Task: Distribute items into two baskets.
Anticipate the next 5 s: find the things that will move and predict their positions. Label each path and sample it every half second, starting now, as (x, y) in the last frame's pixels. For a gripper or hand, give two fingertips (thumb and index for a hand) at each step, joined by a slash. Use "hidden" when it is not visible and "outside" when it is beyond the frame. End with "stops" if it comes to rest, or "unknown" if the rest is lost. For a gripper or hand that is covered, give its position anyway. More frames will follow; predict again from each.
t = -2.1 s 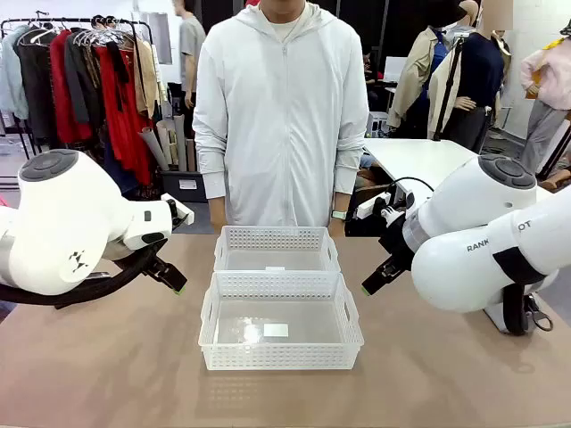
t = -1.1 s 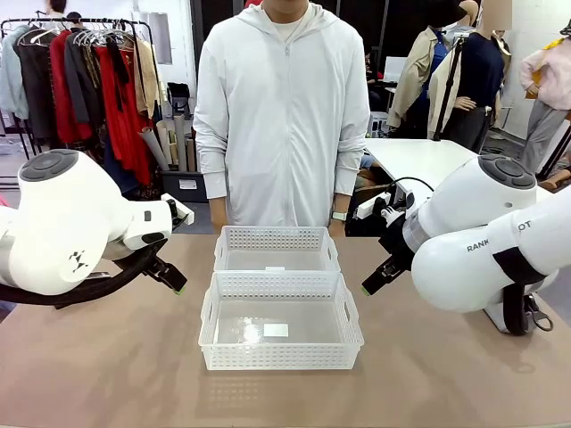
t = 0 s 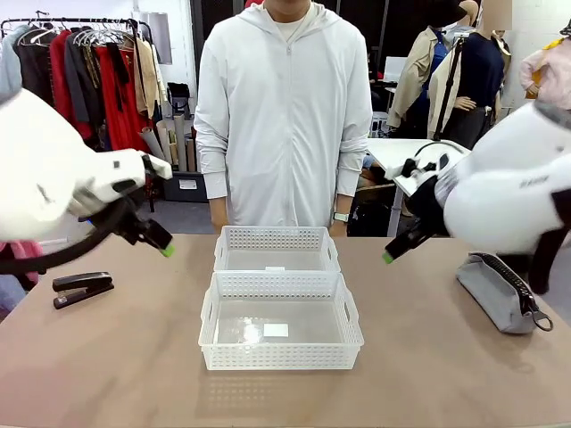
hand on the left: (227, 243)/(222, 255) (227, 243)/(223, 255) (229, 244)/(225, 257) (231, 245)/(226, 258) (235, 246)/(230, 258) (238, 245)/(234, 257) (239, 242)/(235, 254) (239, 238)/(235, 251) (229, 241)/(225, 254) (223, 244)/(219, 257) (224, 246)/(220, 258)
hand on the right: (330, 250)/(334, 261) (330, 250)/(334, 261) (331, 251)/(335, 262) (332, 252)/(336, 263) (339, 244)/(342, 256) (362, 202)/(359, 217) (398, 213)/(411, 227) (436, 236)/(472, 249) (430, 230)/(466, 239) stops
robot's left gripper: (170, 255)/(139, 242) (129, 215)/(100, 211) (67, 194)/(40, 192) (16, 193)/outside outside outside outside outside outside (0, 188)/outside outside
robot's right gripper: (414, 243)/(385, 260) (457, 213)/(432, 221) (500, 200)/(476, 201) (530, 197)/(509, 194) (558, 199)/(539, 194) (562, 204)/(545, 198) (563, 204)/(546, 198) (563, 204)/(546, 198) (560, 204)/(541, 200) (552, 214)/(525, 217) (546, 234)/(519, 242)

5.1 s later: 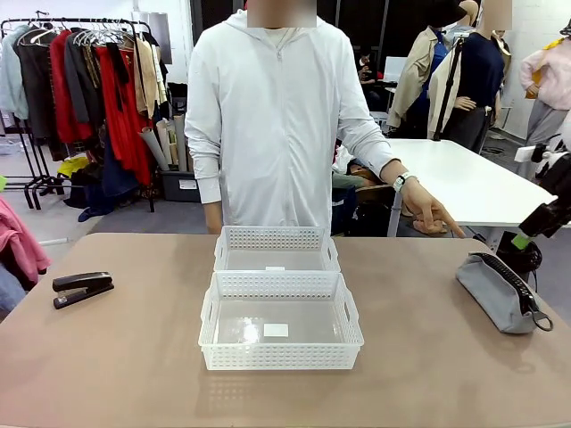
grey zippered pencil pouch: (499, 292) (499, 292) (499, 292) (499, 292) (499, 292) (499, 292) (500, 293) (504, 294) (505, 286) (505, 275) (495, 246)
hand on the left: (224, 246)/(220, 259) (226, 245)/(222, 258) (225, 245)/(221, 258) (225, 245)/(221, 258) (225, 245)/(221, 258) (224, 245)/(221, 258) (225, 246)/(221, 258) (226, 245)/(223, 257) (232, 244)/(228, 256) (238, 243)/(235, 256) (241, 243)/(236, 255)
hand on the right: (429, 230)/(465, 237) (429, 232)/(464, 241) (429, 232)/(463, 241) (428, 231)/(462, 240) (426, 230)/(460, 240) (411, 226)/(445, 237) (348, 233)/(360, 245) (330, 241)/(335, 253) (334, 244)/(338, 256) (340, 245)/(344, 258) (340, 247)/(343, 259)
robot's right gripper: (542, 236)/(515, 245) (523, 248)/(499, 257) (519, 259)/(495, 269) (516, 270)/(492, 279) (510, 275)/(485, 284) (505, 280)/(481, 288) (499, 283)/(487, 287) (494, 286)/(492, 287) (494, 286)/(492, 287) (491, 270)/(489, 271) (477, 241)/(476, 242)

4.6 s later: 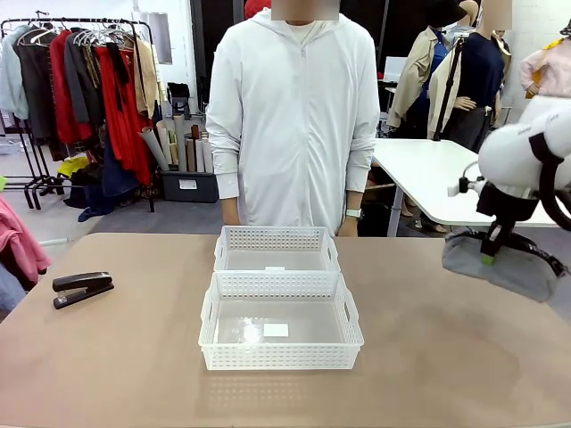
grey zippered pencil pouch: (501, 264) (493, 242) (497, 232) (501, 216) (501, 218) (501, 218) (501, 218) (501, 218) (501, 218) (497, 233) (481, 247)
hand on the left: (239, 243)/(236, 256) (241, 243)/(236, 255) (241, 243)/(236, 255) (241, 243)/(236, 255) (251, 230)/(245, 242) (279, 200)/(271, 211) (291, 198)/(281, 212) (287, 207)/(277, 223) (290, 205)/(281, 220) (291, 207)/(283, 223) (291, 211)/(282, 227)
hand on the right: (338, 245)/(342, 258) (340, 247)/(344, 259) (338, 246)/(342, 259) (338, 246)/(342, 259) (338, 246)/(342, 259) (335, 246)/(339, 259) (330, 245)/(335, 258) (327, 243)/(331, 255) (327, 243)/(331, 255) (328, 245)/(333, 258) (332, 247)/(336, 259)
robot's right gripper: (487, 262)/(486, 263) (475, 240)/(474, 241) (478, 228)/(477, 230) (482, 215)/(482, 217) (481, 217)/(482, 218) (481, 217)/(482, 219) (481, 217)/(482, 219) (481, 217)/(482, 219) (481, 217)/(481, 219) (476, 231)/(477, 233) (463, 253)/(464, 255)

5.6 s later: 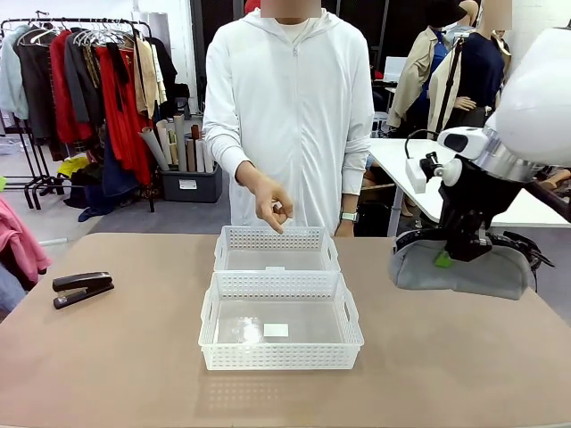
grey zippered pencil pouch: (461, 264) (432, 275) (402, 286) (373, 297) (407, 287) (431, 281) (455, 276) (479, 270) stops
hand on the left: (292, 216)/(282, 233) (314, 186)/(299, 183) (336, 156)/(317, 134) (358, 127)/(335, 85) (350, 115)/(326, 73) (347, 117)/(325, 75) (344, 118)/(324, 78) (341, 119)/(324, 80) (284, 157)/(277, 161) (285, 192)/(269, 214) (281, 193)/(268, 215)
robot's right gripper: (439, 265)/(440, 267) (413, 277)/(414, 279) (382, 290)/(382, 293) (353, 299)/(353, 301) (388, 290)/(389, 292) (460, 271)/(462, 274) stops

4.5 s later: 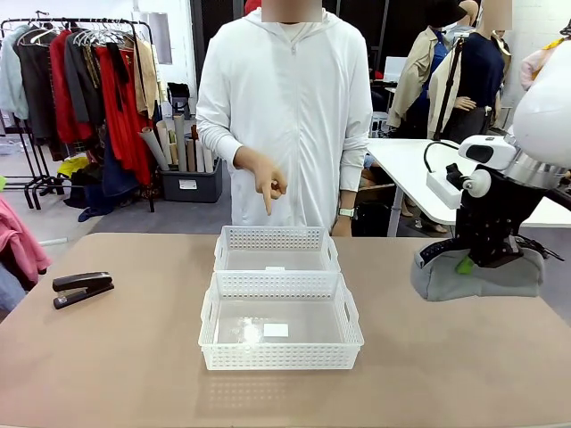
grey zippered pencil pouch: (479, 270) (479, 270) (454, 261) (412, 249) (374, 246) (338, 239) (309, 230) (293, 226) (288, 236) (284, 246) (280, 255)
hand on the left: (285, 192)/(269, 214) (281, 193)/(268, 215) (279, 194)/(265, 217) (279, 196)/(264, 219) (287, 197)/(271, 220) (288, 196)/(272, 219) (286, 195)/(270, 217) (282, 195)/(266, 217) (280, 196)/(265, 218) (277, 197)/(263, 218) (235, 237)/(229, 250)
robot's right gripper: (459, 272)/(461, 274) (459, 272)/(461, 274) (443, 266)/(445, 269) (398, 251)/(400, 253) (362, 245)/(363, 247) (325, 242)/(326, 244) (297, 231)/(298, 233) (280, 223)/(280, 225) (276, 233)/(276, 235) (274, 243)/(274, 245) (271, 253)/(271, 255)

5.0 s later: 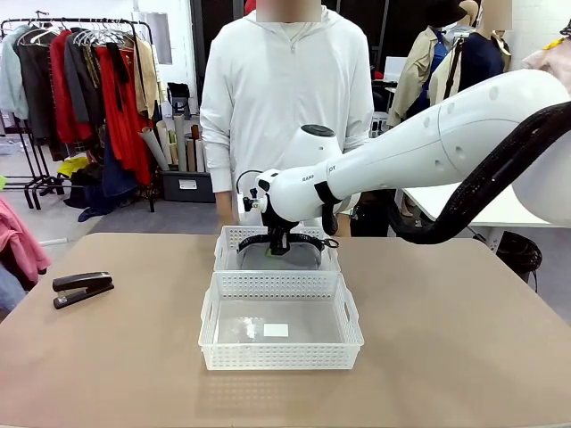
robot's right gripper: (271, 253)/(271, 255) (271, 254)/(271, 258) (272, 240)/(274, 256) (275, 229)/(279, 252) (277, 230)/(282, 254) (277, 231)/(282, 255) (276, 230)/(281, 253) (285, 222)/(288, 244) (342, 191)/(336, 207) (410, 186)/(404, 189) (452, 202)/(447, 200)

